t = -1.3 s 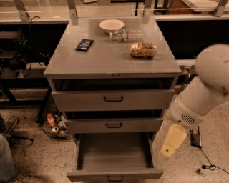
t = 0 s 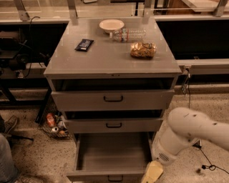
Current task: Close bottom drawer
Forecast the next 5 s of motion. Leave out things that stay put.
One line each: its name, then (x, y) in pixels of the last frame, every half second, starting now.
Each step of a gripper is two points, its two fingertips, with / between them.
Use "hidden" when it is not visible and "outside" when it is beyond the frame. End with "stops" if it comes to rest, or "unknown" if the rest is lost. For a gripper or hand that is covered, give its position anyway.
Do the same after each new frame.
robot gripper with yellow fingers: (145, 182)/(141, 182) (135, 182)/(132, 182) (131, 182)/(128, 182) (130, 182)/(128, 182) (129, 182)/(127, 182) (130, 182)/(128, 182) (133, 182)/(132, 180) (137, 180)/(135, 176) (138, 179)/(136, 174) (138, 179)/(136, 174) (137, 175)/(135, 171)

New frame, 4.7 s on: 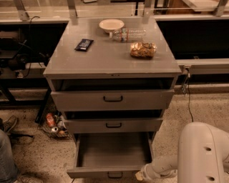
gray drawer with black handle: (114, 155) (114, 152) (114, 150) (114, 150) (114, 149) (114, 147) (114, 145) (114, 144) (114, 142) stops
robot gripper with yellow fingers: (138, 179)/(136, 174) (137, 175)/(135, 170) (137, 172)/(134, 167) (136, 170)/(134, 166) (135, 166)/(133, 162) (133, 162)/(131, 158) (132, 160)/(130, 155) (129, 156)/(128, 152) (127, 152)/(127, 148) (125, 148)/(126, 144) (125, 145)/(127, 142)

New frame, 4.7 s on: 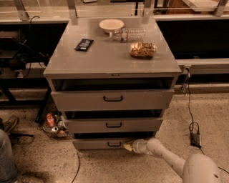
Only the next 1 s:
robot gripper with yellow fingers: (124, 146)/(126, 143) (128, 147)/(130, 144) (138, 152)/(139, 148)

